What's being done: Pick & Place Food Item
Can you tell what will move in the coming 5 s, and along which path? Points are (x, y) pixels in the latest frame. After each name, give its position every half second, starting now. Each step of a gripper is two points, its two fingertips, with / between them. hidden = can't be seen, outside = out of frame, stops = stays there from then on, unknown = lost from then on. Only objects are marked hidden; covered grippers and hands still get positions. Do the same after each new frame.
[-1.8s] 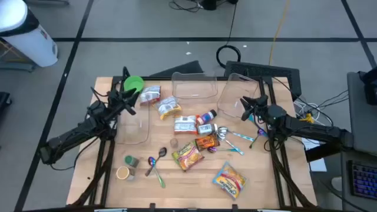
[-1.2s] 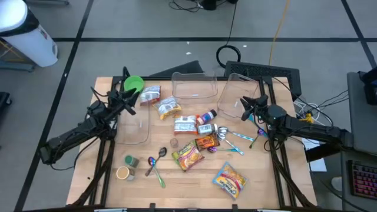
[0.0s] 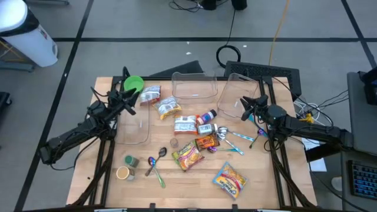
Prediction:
robot's left gripper: (137, 89)/(140, 92) (137, 89)/(140, 92) (138, 89)/(140, 92) (137, 89)/(140, 92) (138, 89)/(140, 92) (137, 88)/(137, 89) (118, 79)/(115, 82) (137, 84)/(136, 88) (153, 81)/(151, 85) (162, 76)/(158, 79) (175, 80)/(171, 83)
robot's right gripper: (240, 101)/(242, 99) (240, 101)/(242, 99) (240, 101)/(242, 99) (238, 97)/(238, 94) (226, 89)/(227, 86) (215, 93)/(216, 90) (215, 93)/(215, 91) (216, 92)/(216, 90) (215, 94)/(215, 90) (215, 100)/(214, 94) (215, 99)/(214, 93)

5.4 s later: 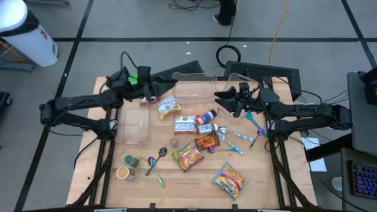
robot's left gripper: (178, 82)/(176, 86) (163, 79)/(168, 83) (160, 80)/(167, 86) (155, 80)/(163, 85) (153, 75)/(159, 81) (149, 76)/(156, 82) (153, 84)/(161, 89) (154, 89)/(161, 95) (153, 91)/(158, 95) (154, 92)/(156, 94) (154, 95)/(155, 95)
robot's right gripper: (215, 100)/(214, 94) (214, 107)/(212, 99) (212, 109)/(212, 102) (212, 113)/(212, 105) (212, 110)/(214, 103) (214, 104)/(216, 99) stops

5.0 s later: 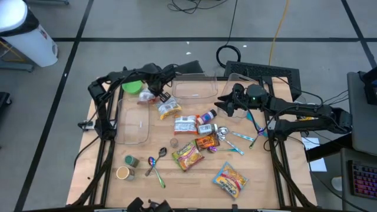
red snack bag: (147, 95) (154, 92) (156, 89) (164, 93) (177, 104) (182, 109) (184, 114) (187, 115) (187, 113) (187, 111) (188, 106)
robot's left gripper: (154, 95)/(155, 95) (156, 85)/(156, 85) (153, 81)/(153, 81) (164, 84)/(164, 84) (178, 98)/(178, 98) (179, 105)/(179, 105) (184, 109)/(184, 109) (187, 109)/(187, 109) (187, 109)/(187, 109) (187, 107)/(187, 108) (189, 91)/(189, 94)
robot's right gripper: (214, 103)/(217, 98) (214, 103)/(217, 98) (214, 100)/(216, 95) (212, 98)/(213, 90) (201, 101)/(201, 90) (193, 110)/(191, 99) (189, 111)/(187, 101) (190, 113)/(188, 104) (189, 111)/(189, 105) (189, 106)/(189, 106) (189, 101)/(189, 101)

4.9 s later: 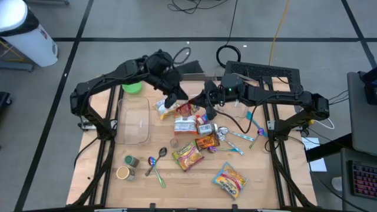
red snack bag: (187, 109) (192, 94) (197, 85) (199, 81) (199, 81) (199, 81) (197, 81) (195, 85) (192, 88) (190, 90) (190, 91)
robot's left gripper: (188, 97)/(188, 98) (186, 74)/(187, 80) (186, 67)/(188, 75) (187, 71)/(189, 79) (192, 73)/(194, 81) (193, 74)/(194, 76) (193, 76)/(193, 77) (191, 80)/(191, 80) (190, 81)/(190, 81) (188, 85)/(188, 85) (189, 86)/(189, 86)
robot's right gripper: (189, 102)/(189, 102) (195, 88)/(195, 88) (201, 76)/(201, 76) (202, 74)/(202, 74) (201, 73)/(201, 73) (201, 73)/(201, 73) (201, 76)/(202, 74) (208, 68)/(210, 60) (199, 78)/(200, 69) (193, 90)/(194, 81) (193, 89)/(194, 82)

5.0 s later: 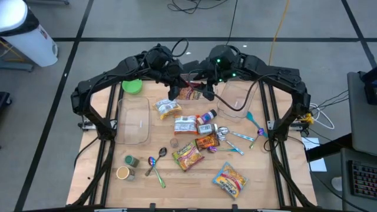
red snack bag: (190, 91) (190, 91) (190, 92) (191, 92) (193, 92) (195, 91) (201, 85) (217, 74) (224, 75) (231, 79) (236, 82)
robot's left gripper: (189, 86)/(189, 86) (190, 87)/(190, 87) (190, 87)/(190, 87) (190, 87)/(190, 87) (190, 87)/(190, 87) (192, 83)/(192, 87) (177, 58)/(179, 64) (154, 47)/(157, 52) (156, 67)/(157, 72) (174, 75)/(174, 81) (175, 66)/(175, 71)
robot's right gripper: (193, 89)/(194, 82) (190, 91)/(192, 84) (191, 91)/(192, 85) (194, 85)/(195, 84) (195, 85)/(195, 85) (195, 85)/(195, 85) (203, 78)/(203, 78) (221, 67)/(221, 67) (229, 70)/(229, 70) (237, 78)/(237, 78) (239, 78)/(239, 78)

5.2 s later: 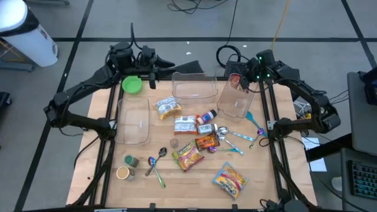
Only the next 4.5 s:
robot's left gripper: (175, 65)/(175, 70) (175, 65)/(175, 70) (175, 65)/(175, 71) (175, 65)/(175, 71) (175, 65)/(175, 71) (175, 65)/(175, 71) (175, 64)/(175, 69) (168, 61)/(168, 66) (154, 74)/(154, 79) (158, 86)/(159, 91)
robot's right gripper: (240, 77)/(240, 77) (237, 77)/(237, 77) (238, 79)/(238, 79) (241, 76)/(241, 76) (241, 76)/(242, 75) (241, 75)/(244, 73) (237, 70)/(240, 68) (216, 71)/(217, 67) (203, 92)/(203, 87) (193, 112)/(194, 107)

